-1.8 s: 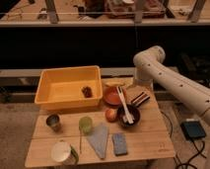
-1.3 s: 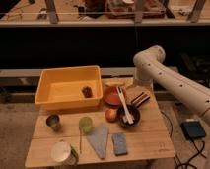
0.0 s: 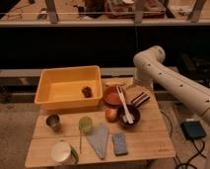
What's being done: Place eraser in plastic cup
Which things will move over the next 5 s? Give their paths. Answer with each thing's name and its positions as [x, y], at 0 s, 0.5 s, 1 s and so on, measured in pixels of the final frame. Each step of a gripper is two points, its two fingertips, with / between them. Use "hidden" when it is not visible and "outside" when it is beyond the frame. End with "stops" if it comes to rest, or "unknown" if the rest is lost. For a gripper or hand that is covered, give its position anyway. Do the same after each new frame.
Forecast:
black striped eraser: [140, 100] [140, 100] [140, 100] [140, 100] [140, 100] [140, 100] [140, 100] [140, 99] [140, 100] [143, 92] [141, 85]
robot's right gripper: [149, 91]/[128, 89] [149, 91]/[128, 87] [147, 91]/[129, 84] [147, 93]/[130, 83] [148, 97]/[131, 86] [149, 101]/[133, 91] [149, 103]/[133, 93] [144, 101]/[138, 97] [143, 100]/[138, 97] [145, 92]/[140, 89] [145, 82]/[140, 80]

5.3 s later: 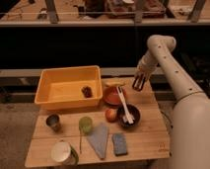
black striped eraser: [139, 82] [131, 81] [119, 89] [116, 96] [115, 96] [105, 102] [86, 123] [83, 125] [84, 118] [85, 116] [86, 116]
robot's right gripper: [141, 80]/[135, 78] [131, 79]/[126, 78] [118, 87]/[113, 87] [113, 93]/[108, 94] [113, 93]/[108, 94] [102, 100]/[98, 103] [82, 121]/[79, 127] [81, 125]/[79, 132] [83, 115]/[80, 121] [83, 114]/[80, 119] [84, 114]/[82, 120]

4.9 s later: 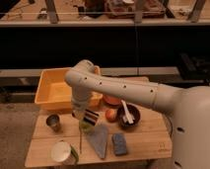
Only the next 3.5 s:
black striped eraser: [86, 116] [87, 117] [88, 118] [88, 118] [88, 119] [87, 121] [86, 122] [85, 124]
robot's right gripper: [84, 114]/[81, 120] [86, 114]/[84, 120] [86, 116]/[83, 122] [86, 116]/[84, 121] [86, 117]/[83, 122] [86, 118]/[83, 124] [87, 113]/[79, 130] [87, 112]/[77, 131]

